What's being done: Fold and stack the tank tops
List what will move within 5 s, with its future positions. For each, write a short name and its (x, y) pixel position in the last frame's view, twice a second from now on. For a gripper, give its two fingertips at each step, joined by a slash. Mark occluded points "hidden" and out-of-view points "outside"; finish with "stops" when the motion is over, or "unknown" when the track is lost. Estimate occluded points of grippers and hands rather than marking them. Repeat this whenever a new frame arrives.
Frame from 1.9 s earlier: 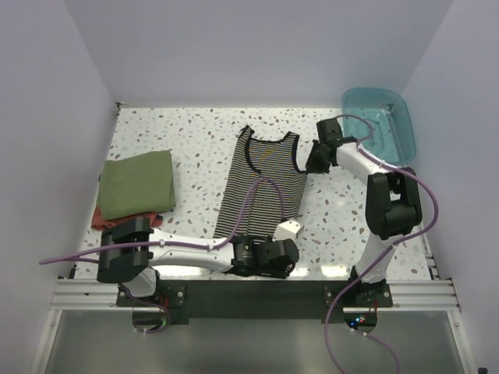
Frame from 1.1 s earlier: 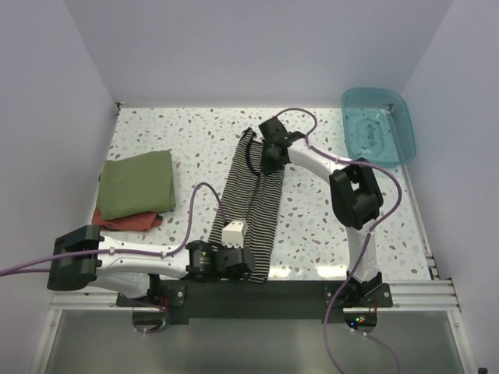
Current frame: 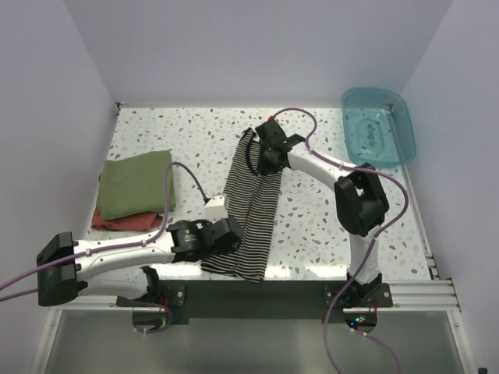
black-and-white striped tank top: (249, 209) (249, 209) (250, 185) (252, 173) (252, 173) (252, 173) (252, 173) (252, 173) (252, 188) (253, 195) (252, 176)
robot's left gripper: (229, 242)/(235, 242) (226, 232)/(230, 232) (228, 221)/(232, 221) (223, 200)/(236, 197) (209, 210)/(224, 208) (204, 223)/(220, 222) (208, 221)/(218, 220) (217, 218)/(218, 218) (229, 247)/(229, 247) (230, 247)/(230, 247) (227, 198)/(227, 198)
robot's right gripper: (259, 170)/(264, 171) (255, 178)/(255, 178) (251, 150)/(254, 150) (243, 139)/(259, 139) (268, 163)/(287, 165) (269, 224)/(286, 226) (265, 233)/(277, 235) (263, 234)/(266, 234) (282, 255)/(282, 255) (282, 249)/(282, 249) (279, 208)/(279, 208)

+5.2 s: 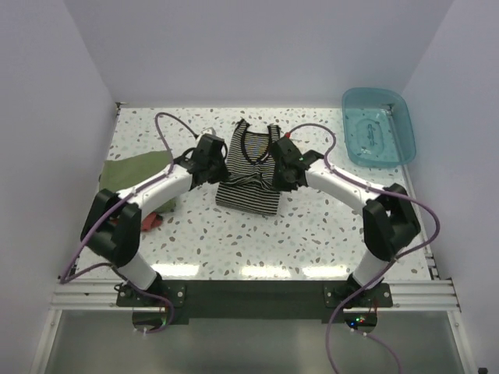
black-and-white striped tank top: (252, 170) (252, 161) (252, 161) (254, 165) (262, 192) (267, 210) stops
robot's left gripper: (228, 175)/(228, 175) (230, 160)/(238, 157) (220, 152)/(228, 147) (217, 179)/(224, 175) (217, 194)/(224, 190) (246, 228)/(250, 228) (241, 239)/(241, 239) (237, 241)/(239, 240) (227, 238)/(240, 237) (221, 250)/(234, 248) (227, 248)/(235, 247)
robot's right gripper: (277, 188)/(277, 188) (272, 162)/(284, 165) (260, 156)/(272, 157) (247, 167)/(263, 167) (258, 211)/(275, 207) (262, 214)/(279, 211) (257, 210)/(271, 206) (270, 184)/(287, 183) (290, 225)/(306, 227) (288, 253)/(301, 258) (279, 253)/(287, 257)

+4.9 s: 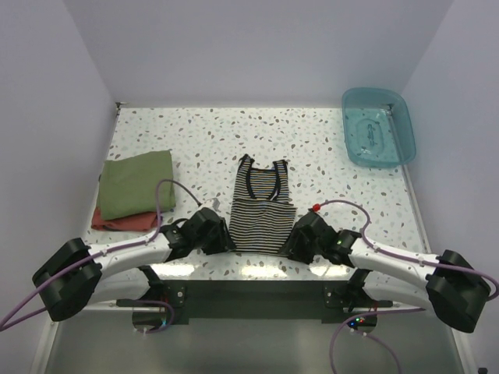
black-and-white striped tank top: (263, 210) (263, 210) (260, 227) (262, 218) (261, 205) (261, 202) (262, 202) (264, 201) (263, 201) (249, 197) (213, 184)
robot's left gripper: (226, 249)/(235, 247) (233, 250)/(233, 250) (231, 268)/(231, 268) (239, 229)/(239, 229) (236, 179)/(237, 178) (223, 163)/(234, 157) (217, 211)/(234, 205) (229, 205)/(243, 201) (237, 204)/(247, 201) (229, 202)/(229, 202) (190, 176)/(190, 176)
robot's right gripper: (279, 253)/(288, 257) (286, 254)/(286, 254) (287, 268)/(288, 268) (287, 235)/(287, 235) (288, 186)/(294, 188) (279, 176)/(296, 177) (263, 213)/(281, 209) (264, 210)/(282, 207) (264, 207)/(281, 205) (262, 200)/(283, 198) (258, 183)/(279, 182)

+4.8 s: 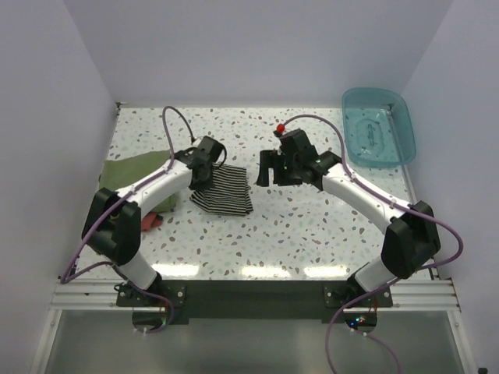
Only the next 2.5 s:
black-and-white striped tank top: (223, 190) (191, 171) (163, 167) (148, 173) (147, 179) (148, 182)
robot's left gripper: (202, 187)/(202, 187) (177, 157)/(177, 157) (149, 155)/(149, 155) (125, 181)/(125, 181) (102, 186)/(123, 173) (161, 157)/(185, 149)
robot's right gripper: (259, 183)/(280, 181) (257, 183)/(278, 182) (256, 184)/(277, 183) (251, 188)/(271, 187) (251, 189)/(271, 188) (256, 184)/(278, 182)

